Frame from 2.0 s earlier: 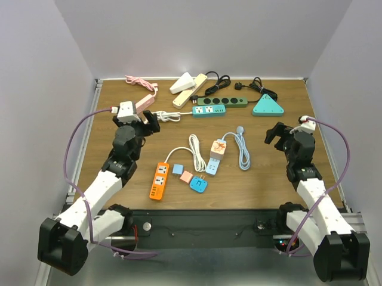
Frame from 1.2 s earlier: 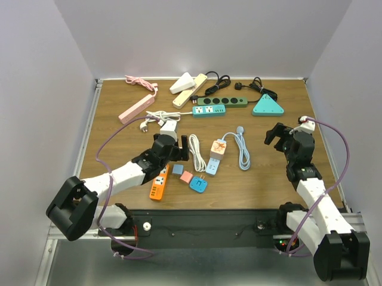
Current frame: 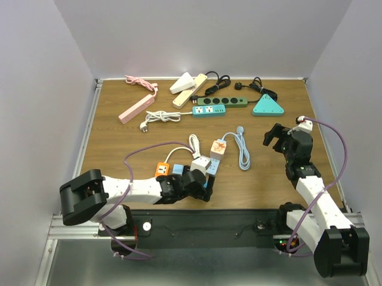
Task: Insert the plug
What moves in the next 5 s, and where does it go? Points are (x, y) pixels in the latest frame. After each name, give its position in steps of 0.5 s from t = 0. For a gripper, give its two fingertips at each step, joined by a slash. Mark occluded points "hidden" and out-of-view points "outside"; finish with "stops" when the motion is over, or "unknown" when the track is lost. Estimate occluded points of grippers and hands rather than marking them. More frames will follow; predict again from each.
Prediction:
bright blue plug adapter: (198, 184) hidden hidden hidden (215, 136) (213, 132) (212, 131) (212, 131) (212, 130) (219, 129) (235, 132)
robot's left gripper: (196, 184)/(212, 191) (189, 181)/(207, 187) (194, 182)/(206, 188) (200, 174)/(214, 178) (210, 143)/(220, 138) (209, 136)/(215, 128) (208, 138)/(212, 129) (210, 137)/(213, 128) (210, 138)/(213, 129) (212, 138)/(215, 129) (201, 138)/(214, 136)
robot's right gripper: (266, 133)/(285, 138) (266, 133)/(284, 139) (266, 132)/(285, 137) (259, 130)/(275, 133) (234, 136)/(246, 133) (212, 145)/(225, 139) (207, 143)/(221, 136) (204, 135)/(219, 129) (207, 131)/(211, 129) (212, 130)/(216, 129) (231, 137)/(235, 137)

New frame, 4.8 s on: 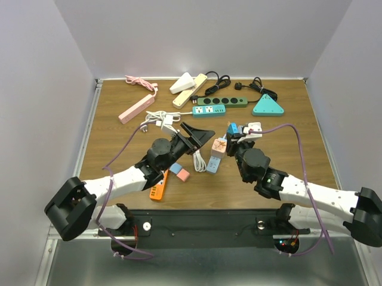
bright blue plug adapter: (233, 130) (238, 136) (238, 140) (242, 139) (242, 144) (241, 154) (238, 163) (235, 170) stops
light blue power strip with pink cube: (215, 157) (217, 156) (217, 156) (223, 158) (227, 161) stops
robot's left gripper: (205, 138)/(214, 132) (205, 148)/(219, 149) (207, 156)/(221, 159) (216, 162)/(230, 166) (221, 169)/(235, 174) (196, 147)/(210, 151) (188, 143)/(203, 147) (187, 144)/(202, 148) stops
robot's right gripper: (228, 132)/(232, 131) (235, 140)/(238, 140) (234, 146)/(237, 146) (238, 146)/(242, 146) (238, 143)/(241, 143) (237, 156)/(240, 156) (235, 171)/(239, 171) (231, 174)/(235, 174) stops

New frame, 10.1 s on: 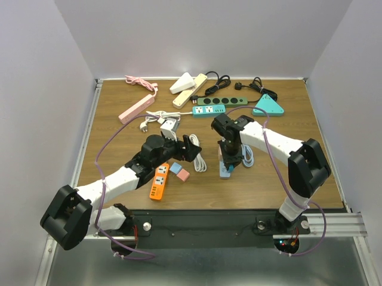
bright blue plug adapter: (230, 166) (220, 158) (213, 155) (211, 161) (210, 161) (211, 164) (210, 164) (210, 165) (210, 166) (211, 166) (213, 157)
robot's left gripper: (186, 143)/(201, 148) (200, 150)/(208, 161) (203, 154)/(205, 170) (206, 154)/(206, 169) (208, 165)/(207, 167) (208, 166)/(208, 168) (209, 169)/(208, 171) (208, 170)/(208, 171) (208, 171)/(207, 172) (207, 172)/(207, 173) (208, 168)/(206, 174)
robot's right gripper: (228, 169)/(232, 168) (217, 157)/(220, 156) (210, 162)/(212, 160) (209, 168)/(210, 167) (208, 169)/(209, 167) (209, 169)/(210, 166) (208, 169)/(211, 164) (207, 168)/(208, 167) (207, 169)/(208, 167) (207, 170)/(208, 169) (208, 162)/(210, 160)

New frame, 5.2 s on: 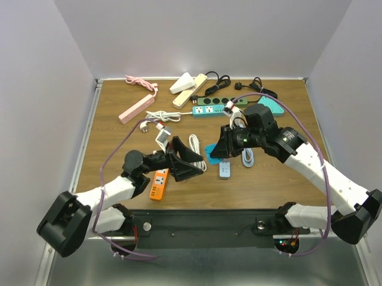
bright blue plug adapter: (214, 154) (225, 159) (222, 160) (212, 158) (209, 158) (210, 159) (212, 161) (211, 165) (211, 164) (214, 158) (221, 161)
robot's left gripper: (203, 157)/(203, 170) (180, 140)/(194, 148) (191, 143)/(201, 154) (197, 146)/(202, 160) (201, 148)/(203, 164) (206, 158)/(206, 163) (209, 167)/(208, 170) (207, 171)/(207, 173) (207, 171)/(205, 176) (194, 146)/(198, 161) (180, 141)/(192, 148)
robot's right gripper: (210, 156)/(212, 155) (223, 163)/(227, 163) (217, 161)/(220, 160) (208, 160)/(210, 160) (206, 160)/(208, 159) (207, 160)/(208, 159) (209, 165)/(210, 164) (209, 168)/(209, 167) (209, 167)/(209, 166) (210, 159)/(212, 158) (219, 162)/(222, 162)

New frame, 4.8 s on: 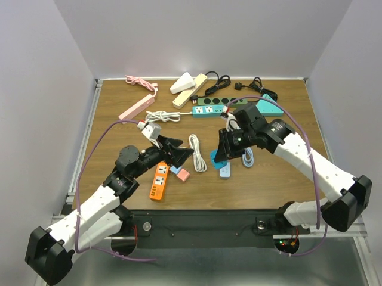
bright blue plug adapter: (218, 159) (226, 165) (229, 167) (229, 167) (228, 168) (227, 168) stops
robot's right gripper: (214, 161)/(217, 161) (226, 166)/(230, 166) (227, 165)/(230, 165) (227, 167)/(230, 167) (227, 167)/(230, 167) (226, 167)/(230, 167) (225, 167)/(228, 167) (223, 167)/(226, 167) stops

